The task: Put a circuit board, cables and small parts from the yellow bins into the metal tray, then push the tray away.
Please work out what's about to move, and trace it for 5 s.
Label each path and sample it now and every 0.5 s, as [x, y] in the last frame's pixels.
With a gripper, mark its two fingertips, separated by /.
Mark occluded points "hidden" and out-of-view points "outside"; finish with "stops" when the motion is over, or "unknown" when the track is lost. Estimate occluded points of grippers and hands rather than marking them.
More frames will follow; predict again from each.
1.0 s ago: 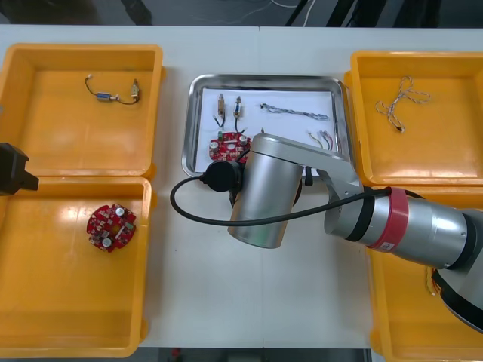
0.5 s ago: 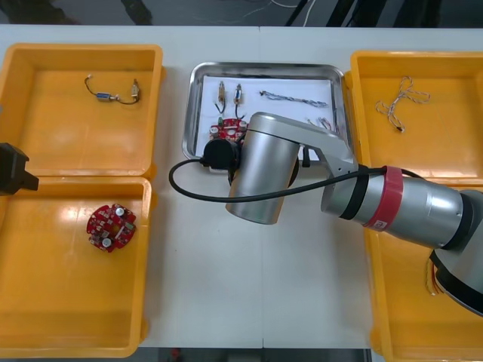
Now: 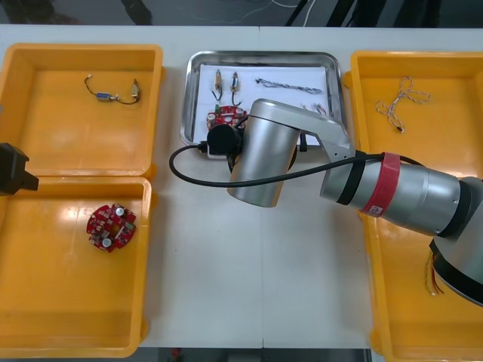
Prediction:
metal tray: [263, 100] [257, 89] [253, 81] [255, 81] [258, 81] stops
round red circuit board: [227, 121] [223, 112] [220, 107] [223, 107] [225, 106] stops
small wired component: [217, 84] [210, 75] [205, 72] [207, 70] [210, 69] stops
small wired component: [234, 87] [226, 77] [222, 73] [224, 72] [226, 71] stops
twisted grey cable: [288, 86] [280, 73] [273, 65] hidden hidden hidden hidden [281, 65] stops
multicolored wire harness: [292, 118] [286, 105] [281, 96] [283, 96] [285, 96] [287, 96] hidden [287, 96] stops
robot's right gripper: [263, 149]/[263, 143] [259, 135]/[259, 129] [260, 127]/[259, 122] [265, 126]/[264, 121] [264, 135]/[264, 113] [264, 137]/[265, 112] [280, 157]/[290, 132] [299, 153]/[321, 132] [381, 177]/[408, 166] [453, 190]/outside [481, 226]/outside

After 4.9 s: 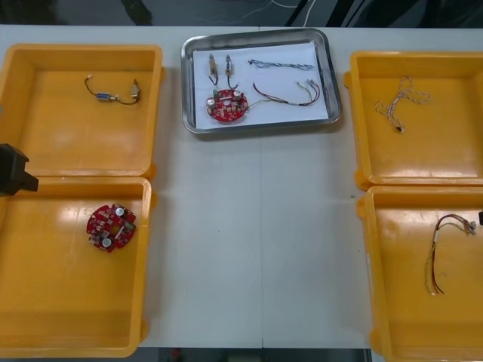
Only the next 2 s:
robot's right gripper: [481, 219]/outside [480, 233]/outside [475, 234]/outside stops

